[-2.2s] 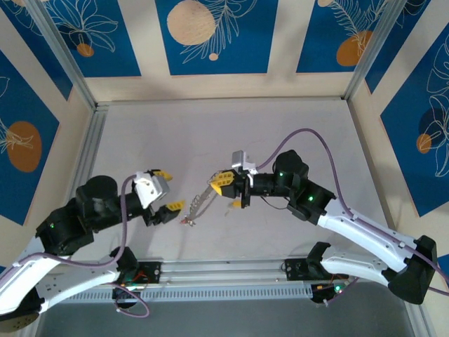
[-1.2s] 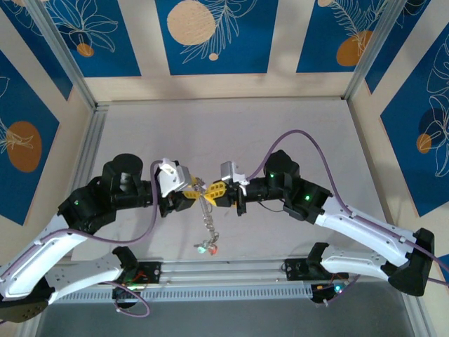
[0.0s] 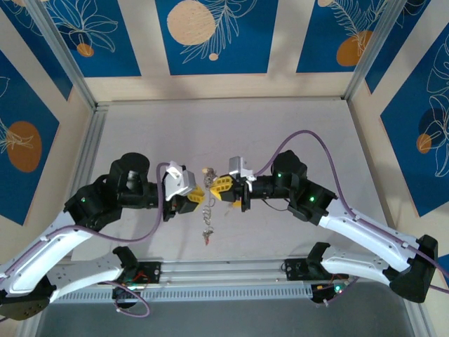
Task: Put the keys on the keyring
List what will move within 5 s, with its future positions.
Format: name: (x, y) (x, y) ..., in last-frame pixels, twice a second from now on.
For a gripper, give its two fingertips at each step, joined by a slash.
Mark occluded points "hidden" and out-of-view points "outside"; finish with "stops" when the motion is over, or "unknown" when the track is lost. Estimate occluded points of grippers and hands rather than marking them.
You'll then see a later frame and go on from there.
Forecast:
large metal keyring with small rings and keys: (209, 201) (209, 209) (209, 211) (209, 212) (207, 211) (207, 212) stops
robot's right gripper: (211, 189)/(211, 188) (210, 195)/(210, 194) (211, 197)/(211, 196) (210, 197)/(210, 197) (210, 197)/(210, 196) (210, 199)/(210, 198) (209, 198)/(209, 197) (218, 202)/(219, 190) (214, 202)/(214, 194) (211, 202)/(211, 197) (211, 201)/(211, 201)

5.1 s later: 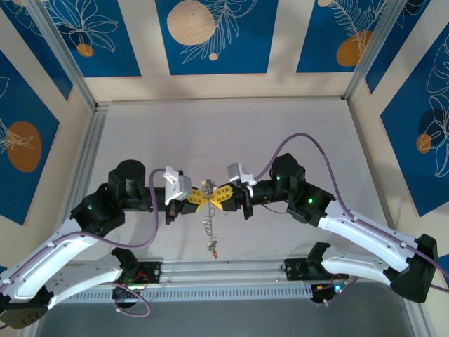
robot's left gripper: (207, 199)/(207, 200) (209, 200)/(209, 200) (211, 200)/(211, 201) (212, 203)/(212, 203) (213, 203)/(213, 203) (208, 200)/(208, 200) (203, 202)/(203, 202) (204, 199)/(204, 199) (204, 197)/(204, 197) (207, 197)/(207, 197) (205, 190)/(206, 197)
robot's right gripper: (211, 201)/(210, 201) (210, 202)/(210, 199) (214, 201)/(214, 201) (214, 205)/(214, 205) (214, 206)/(214, 206) (217, 206)/(216, 196) (210, 195)/(211, 185) (210, 196)/(210, 185) (212, 200)/(212, 191) (208, 198)/(208, 193) (213, 192)/(213, 191)

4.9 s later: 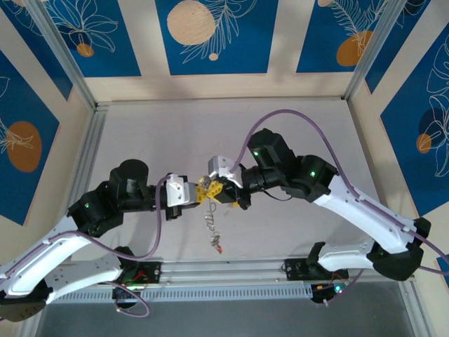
large metal keyring with small rings and keys: (210, 211) (216, 199) (214, 199) (215, 200) (218, 202) (213, 202) (211, 202) (211, 205) stops
robot's left gripper: (206, 195)/(206, 196) (202, 186)/(203, 194) (204, 184)/(205, 190) (204, 182)/(205, 188) (208, 181)/(210, 187) (210, 182)/(211, 185) (212, 184)/(212, 184) (208, 187)/(208, 188) (208, 191)/(208, 191) (207, 191)/(207, 191) (206, 183)/(208, 196)
robot's right gripper: (209, 194)/(209, 194) (217, 183)/(217, 182) (214, 180)/(214, 180) (214, 181)/(214, 181) (214, 182)/(214, 182) (214, 183)/(214, 183) (215, 191)/(215, 183) (220, 190)/(221, 184) (214, 195)/(215, 189) (212, 192)/(212, 192) (215, 190)/(215, 190)

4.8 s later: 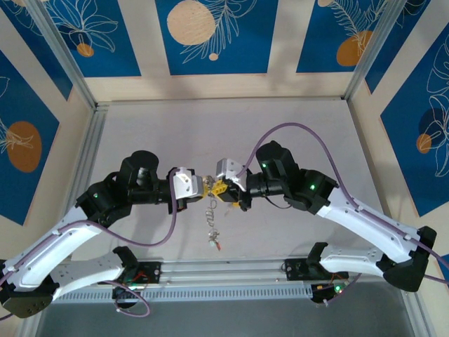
large metal keyring with small rings and keys: (211, 209) (210, 206) (209, 209) (211, 210) (214, 211) (211, 210) (209, 210) (198, 212) stops
robot's left gripper: (208, 190)/(208, 191) (207, 183)/(209, 195) (212, 190)/(212, 198) (213, 194)/(213, 198) (212, 195)/(212, 195) (209, 194)/(209, 195) (208, 194)/(208, 194) (196, 196)/(196, 196) (190, 193)/(191, 193) stops
robot's right gripper: (213, 191)/(213, 191) (216, 192)/(216, 192) (214, 194)/(214, 194) (213, 195)/(213, 195) (213, 195)/(213, 195) (223, 193)/(224, 183) (234, 192)/(246, 181) (234, 208)/(247, 205) (226, 201)/(234, 199) (229, 207)/(237, 205) (226, 203)/(235, 200)

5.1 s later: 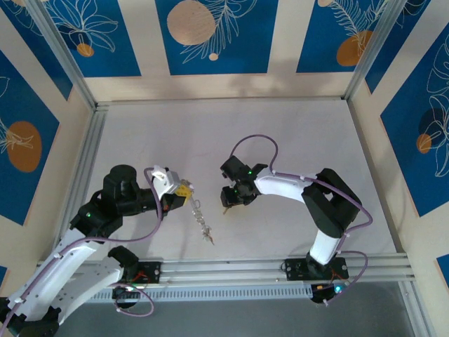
key with yellow tag: (233, 205) (232, 204) (235, 204) (232, 195) (233, 198) (225, 204) (214, 211) (206, 208) (205, 202) stops
robot's left gripper: (191, 192)/(191, 192) (190, 192)/(190, 192) (190, 192)/(190, 192) (191, 192)/(191, 192) (191, 186)/(191, 186) (191, 186)/(191, 186) (191, 186)/(191, 187) (196, 188)/(196, 188) (198, 193)/(198, 193) (198, 198)/(198, 198) (197, 191)/(197, 192)
robot's right gripper: (226, 202)/(235, 200) (229, 202)/(233, 201) (233, 199)/(233, 199) (229, 192)/(229, 191) (228, 195)/(228, 194) (226, 189)/(226, 189) (213, 206)/(213, 206) (204, 204)/(204, 204) (204, 198)/(204, 197) (206, 194)/(206, 194) (205, 202)/(205, 201)

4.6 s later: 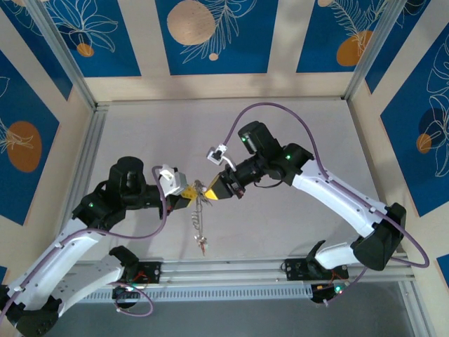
robot's right gripper: (207, 196)/(207, 195) (204, 201)/(204, 201) (206, 191)/(206, 191) (204, 193)/(204, 193) (199, 200)/(199, 200) (199, 193)/(200, 193) (200, 188)/(200, 188) (201, 187)/(201, 187) (200, 193)/(200, 192) stops

